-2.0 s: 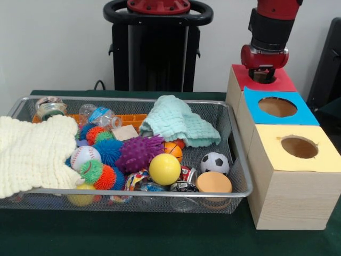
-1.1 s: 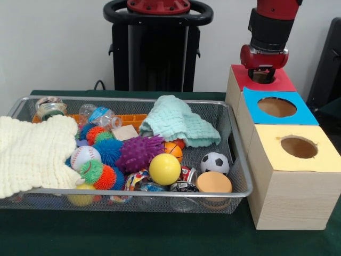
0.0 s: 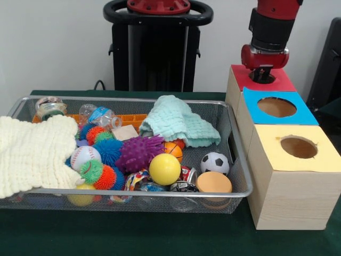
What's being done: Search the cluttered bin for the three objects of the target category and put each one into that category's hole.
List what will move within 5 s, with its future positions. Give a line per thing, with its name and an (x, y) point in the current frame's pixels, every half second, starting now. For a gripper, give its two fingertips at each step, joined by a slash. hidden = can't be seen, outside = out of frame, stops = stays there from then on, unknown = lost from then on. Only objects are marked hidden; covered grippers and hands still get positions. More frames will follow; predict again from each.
gripper: (255, 90)/(255, 90) (258, 86)/(258, 86) (259, 80)/(259, 80) (260, 69)/(260, 69) (255, 65)/(255, 65) (249, 67)/(249, 67) (244, 69)/(244, 69) (232, 74)/(232, 74) (220, 83)/(220, 83) (215, 95)/(214, 95) (202, 106)/(202, 106)

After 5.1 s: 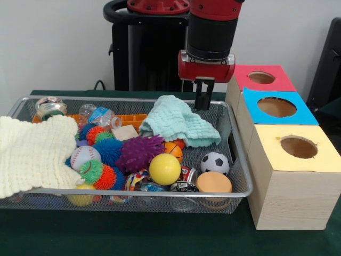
gripper: (200, 107)/(200, 107) (191, 110)/(191, 110) (187, 110)/(187, 110) (198, 111)/(178, 111) (198, 112)/(178, 112) (193, 114)/(174, 115) (190, 119)/(172, 120) (187, 126)/(169, 127) (187, 131)/(169, 132) (178, 132)/(178, 132) (179, 132)/(179, 132)

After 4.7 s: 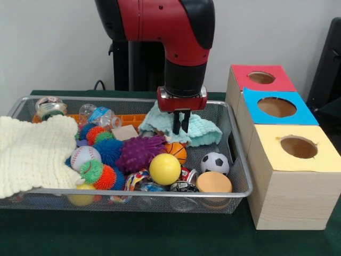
light blue cloth: (179, 124) (179, 124) (174, 123) (165, 118) (152, 113) (135, 110) (129, 109) (131, 104) (132, 94) (112, 93) (95, 94)
gripper: (179, 132)/(179, 132) (179, 131)/(179, 131) (172, 120)/(172, 120) (157, 109)/(157, 109) (140, 100)/(140, 100) (120, 96)/(120, 96) (115, 90)/(115, 90) (126, 81)/(126, 81) (130, 65)/(130, 65) (109, 61)/(109, 61) (91, 62)/(91, 62)

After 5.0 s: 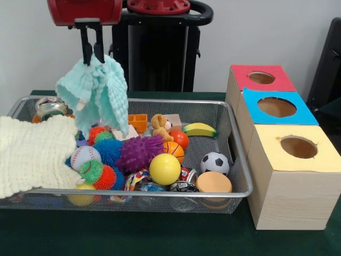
light blue cloth: (95, 94) (99, 128) (101, 148) stops
gripper: (91, 62)/(91, 62) (91, 62)/(86, 63) (102, 62)/(76, 63) (108, 62)/(82, 64) (129, 64)/(104, 66) (151, 69)/(128, 72) (161, 80)/(139, 83) (157, 96)/(136, 100) (156, 111)/(136, 115) (167, 114)/(148, 119) (174, 115)/(156, 120)

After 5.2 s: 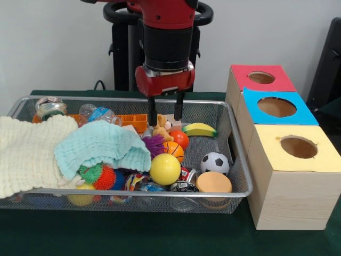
small brown teddy bear: (161, 128) (161, 128) (161, 128) (161, 128) (161, 128) (162, 127) (165, 125) (165, 125) (167, 125) (167, 124) (164, 122)
gripper: (174, 118)/(156, 123) (168, 122)/(150, 127) (162, 123)/(145, 127) (160, 128)/(143, 132) (155, 128)/(138, 132) (160, 121)/(144, 125) (167, 117)/(152, 121) (171, 123)/(156, 127) (174, 128)/(159, 132) (170, 128)/(162, 130) (163, 128)/(163, 128)

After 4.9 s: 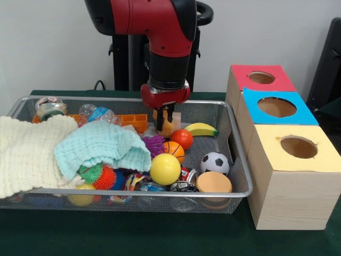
small brown teddy bear: (164, 122) (164, 119) (163, 108) (165, 96) (192, 85) (221, 74) (232, 64) (238, 54) (245, 51) (249, 53) (254, 61)
gripper: (164, 128)/(163, 128) (164, 126)/(163, 126) (162, 116)/(161, 116) (164, 101)/(164, 101) (188, 92)/(187, 92) (218, 82)/(218, 82) (231, 70)/(231, 70) (237, 60)/(237, 60) (244, 57)/(243, 57) (247, 57)/(246, 57) (253, 65)/(252, 65)

